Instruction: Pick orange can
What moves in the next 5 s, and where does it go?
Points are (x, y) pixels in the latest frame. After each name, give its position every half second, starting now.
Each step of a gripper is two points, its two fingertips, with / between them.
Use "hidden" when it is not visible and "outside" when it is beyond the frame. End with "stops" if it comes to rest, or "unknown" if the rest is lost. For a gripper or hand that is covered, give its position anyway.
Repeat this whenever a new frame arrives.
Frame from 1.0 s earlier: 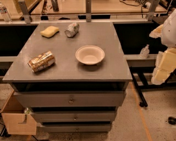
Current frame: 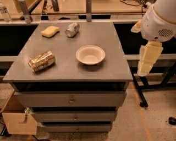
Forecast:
robot gripper: (142, 75)/(140, 67) (119, 65)/(117, 58) (97, 56)/(94, 50) (94, 56)/(92, 50) (89, 58)/(87, 51) (80, 58)/(79, 50) (71, 56)/(69, 49) (63, 58)/(61, 50) (58, 62)/(56, 53) (56, 67)/(54, 57) (56, 69)/(54, 59)

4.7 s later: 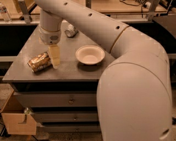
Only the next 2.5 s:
orange can: (42, 61) (42, 61) (42, 61) (43, 61) (47, 55) (50, 50)
robot gripper: (56, 68)/(54, 58) (56, 70)/(53, 59) (54, 72)/(52, 61) (54, 69)/(51, 60) (57, 62)/(54, 55) (59, 56)/(57, 50)

